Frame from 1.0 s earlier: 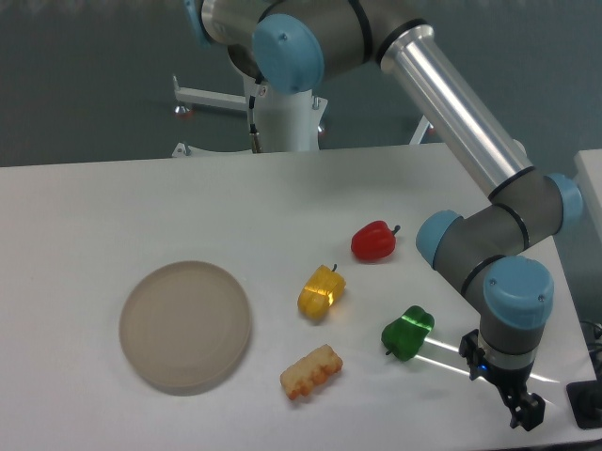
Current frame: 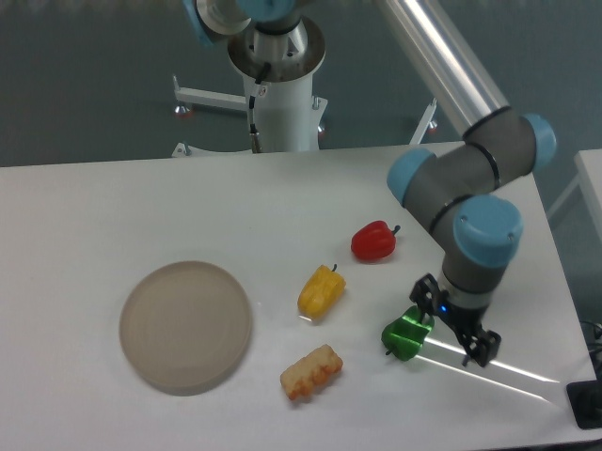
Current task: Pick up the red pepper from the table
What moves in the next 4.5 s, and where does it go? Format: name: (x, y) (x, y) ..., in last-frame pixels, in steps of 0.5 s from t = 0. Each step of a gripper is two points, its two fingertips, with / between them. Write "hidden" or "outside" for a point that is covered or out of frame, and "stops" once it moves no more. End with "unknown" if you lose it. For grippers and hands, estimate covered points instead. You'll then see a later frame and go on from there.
red bell pepper: (373, 241) (373, 241) (373, 241) (373, 241) (373, 241) (373, 241) (374, 242) (377, 246) (388, 255) (394, 265)
gripper: (472, 369)/(431, 330) (424, 301)/(389, 264) (383, 267)/(360, 227) (372, 257)/(356, 215) (379, 259)/(364, 218) (380, 265)/(366, 224) (385, 264)/(370, 223) (384, 260)/(374, 233) (399, 267)/(387, 240) (410, 283)/(393, 257)

